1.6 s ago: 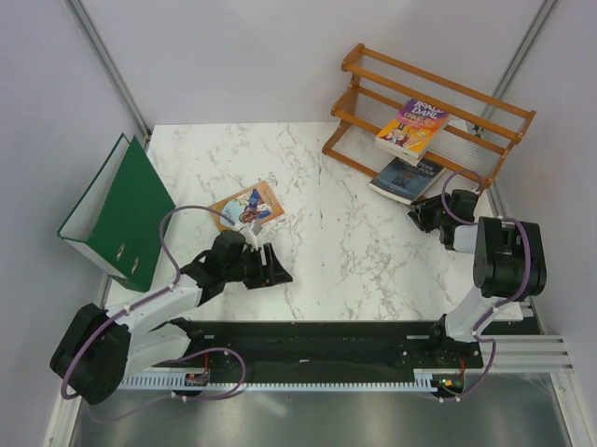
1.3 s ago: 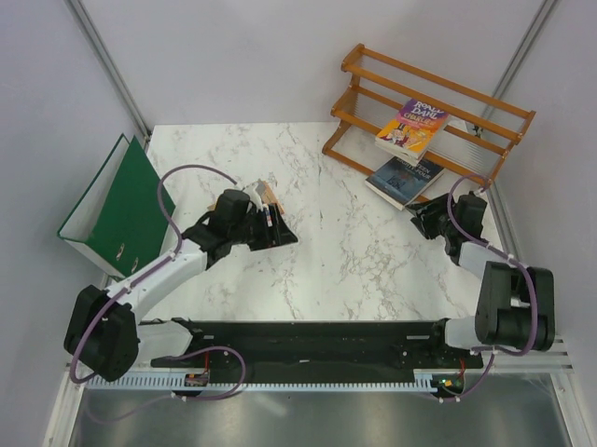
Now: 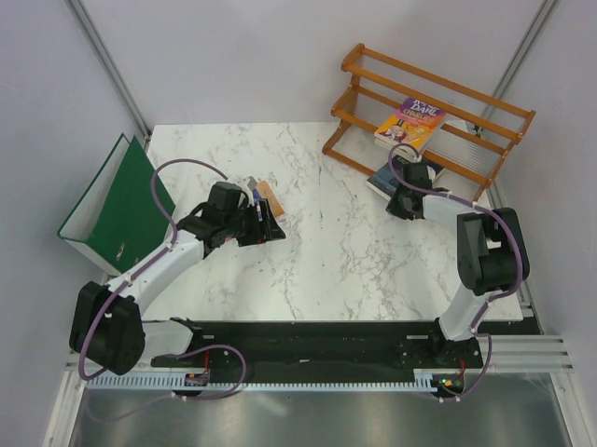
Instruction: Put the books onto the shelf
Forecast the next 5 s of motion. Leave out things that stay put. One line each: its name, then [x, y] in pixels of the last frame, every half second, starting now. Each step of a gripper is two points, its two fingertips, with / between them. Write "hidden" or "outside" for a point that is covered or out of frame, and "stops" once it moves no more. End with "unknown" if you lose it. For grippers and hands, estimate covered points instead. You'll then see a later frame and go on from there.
orange Othello book: [246, 210] [246, 210] [246, 210] [246, 210] [246, 210] [246, 210] [246, 210] [247, 225] [251, 244] [255, 248] [255, 248]
green binder: [118, 212] [118, 212] [118, 212] [118, 212] [117, 212] [116, 212] [122, 212] [125, 212] [135, 213] [161, 229] [159, 260]
robot's left gripper: [266, 239]/[284, 235] [265, 240]/[283, 236] [265, 241]/[283, 237] [254, 233]/[273, 227] [226, 208]/[243, 196] [220, 204]/[220, 204] [211, 224]/[211, 224] [215, 228]/[215, 228] [225, 228]/[225, 228] [222, 224]/[222, 224] [208, 216]/[208, 216]
robot's right gripper: [392, 211]/[392, 211] [403, 212]/[403, 212] [403, 211]/[403, 211] [391, 223]/[395, 225] [321, 239]/[334, 243] [301, 208]/[301, 208] [288, 196]/[288, 196] [284, 217]/[284, 217] [278, 290]/[278, 290] [308, 258]/[308, 258] [310, 262]/[310, 262]

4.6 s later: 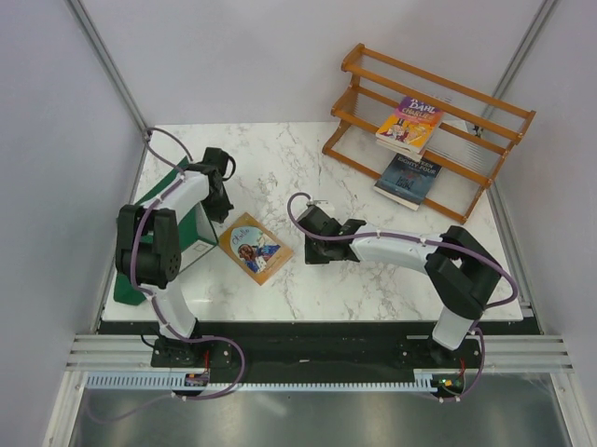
green binder: [166, 234] [158, 265] [158, 265] [158, 265] [158, 265] [156, 266] [154, 266] [153, 266] [151, 266] [145, 269] [149, 248]
robot's left gripper: [220, 221]/[220, 221] [207, 216]/[207, 216] [204, 208]/[208, 206] [194, 225]/[203, 222] [203, 253]/[214, 253] [201, 261]/[213, 263] [201, 262]/[212, 265] [203, 265]/[213, 269] [190, 254]/[204, 258] [191, 259]/[191, 259] [189, 229]/[189, 229]
robot's right gripper: [309, 259]/[309, 259] [309, 262]/[312, 262] [283, 246]/[302, 244] [264, 245]/[281, 243] [265, 246]/[282, 245] [287, 240]/[303, 242] [293, 239]/[309, 241] [294, 239]/[309, 242] [296, 244]/[311, 248] stops

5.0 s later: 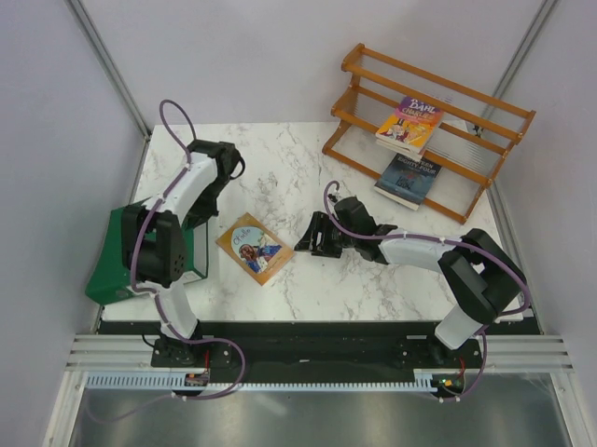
orange Othello book: [255, 248] [255, 248] [255, 248] [255, 248] [255, 248] [255, 248] [255, 248] [255, 248] [260, 242] [276, 226] [293, 214]
robot's left gripper: [189, 229]/[189, 229] [186, 204]/[186, 204] [192, 223]/[192, 223] [194, 232]/[200, 233] [207, 213]/[215, 213] [230, 216]/[230, 216] [231, 239]/[231, 239] [230, 247]/[230, 247] [231, 255]/[231, 255] [241, 253]/[242, 253] [264, 223]/[273, 221]
robot's right gripper: [297, 248]/[312, 252] [297, 249]/[311, 253] [297, 250]/[311, 254] [297, 252]/[312, 256] [297, 253]/[311, 257] [299, 252]/[314, 257] [301, 252]/[315, 257] [293, 247]/[307, 252] [271, 246]/[284, 248] [276, 265]/[276, 265] [306, 217]/[306, 217]

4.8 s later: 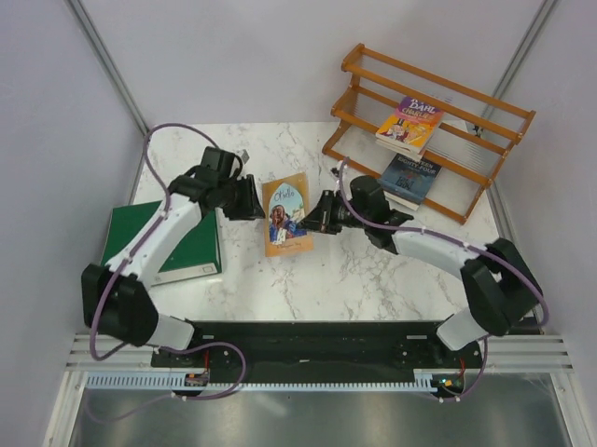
orange Othello book: [287, 214] [306, 215] [305, 216] [319, 210] [330, 207] [346, 210] [363, 213] [378, 212] [387, 202] [396, 195] [400, 188]
robot's left gripper: [256, 217]/[265, 216] [284, 232]/[290, 229] [305, 223]/[306, 222] [320, 214]/[320, 214] [334, 212]/[334, 212] [341, 219]/[341, 219] [310, 199]/[320, 197] [281, 219]/[292, 218] [277, 228]/[288, 227] [277, 232]/[287, 231] [277, 234]/[287, 233]
robot's right gripper: [298, 227]/[298, 227] [318, 228]/[318, 228] [316, 230]/[317, 230] [336, 235]/[349, 241] [341, 241]/[351, 248] [349, 247]/[349, 247] [363, 244]/[363, 244] [379, 230]/[379, 230] [390, 225]/[390, 225] [396, 214]/[396, 214] [402, 202]/[402, 202]

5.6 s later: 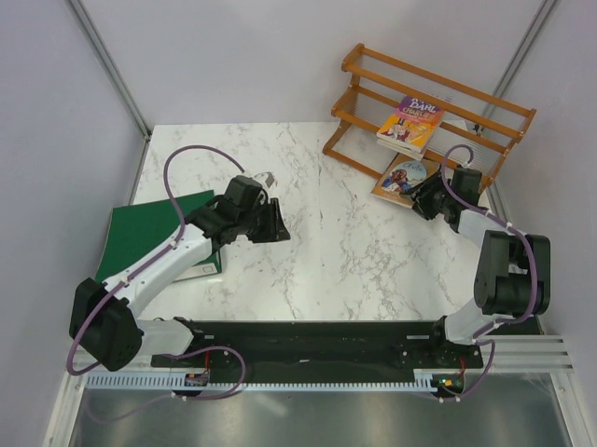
orange Othello book: [405, 181] [405, 181] [405, 181] [406, 180] [406, 180] [406, 175] [406, 171] stops
robot's left gripper: [280, 237]/[289, 236] [282, 242]/[291, 242] [281, 250]/[290, 250] [280, 254]/[289, 254] [280, 256]/[288, 256] [280, 256]/[288, 256] [280, 258]/[288, 258] [278, 263]/[286, 263] [278, 263]/[286, 263] [274, 259]/[275, 259] [245, 274]/[245, 274]
robot's right gripper: [403, 194]/[410, 204] [413, 198]/[425, 211] [398, 196]/[398, 196] [386, 215]/[386, 215] [392, 207]/[392, 207] [402, 201]/[402, 201] [394, 203]/[394, 203] [384, 199]/[384, 199] [382, 186]/[382, 186] [377, 199]/[377, 199] [349, 225]/[349, 225]

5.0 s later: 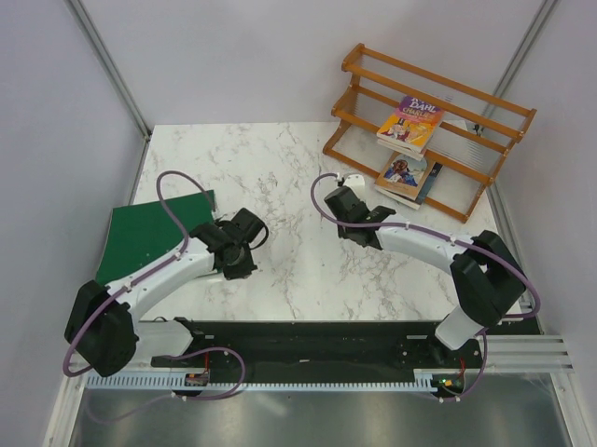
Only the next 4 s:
green binder: [160, 242] [160, 240] [161, 237] [171, 211] [179, 188] [165, 181] stops
robot's left gripper: [245, 274]/[245, 274] [218, 281]/[218, 281] [215, 273]/[215, 273] [223, 235]/[223, 235] [234, 195]/[234, 195] [224, 171]/[224, 171] [240, 188]/[246, 182] [247, 206]/[263, 194] [259, 232]/[281, 220]
robot's right gripper: [349, 225]/[349, 225] [346, 230]/[346, 230] [346, 228]/[346, 228] [348, 230]/[348, 230] [348, 229]/[348, 229] [344, 229]/[349, 229] [339, 230]/[354, 230] [335, 230]/[359, 229] [334, 230]/[362, 230]

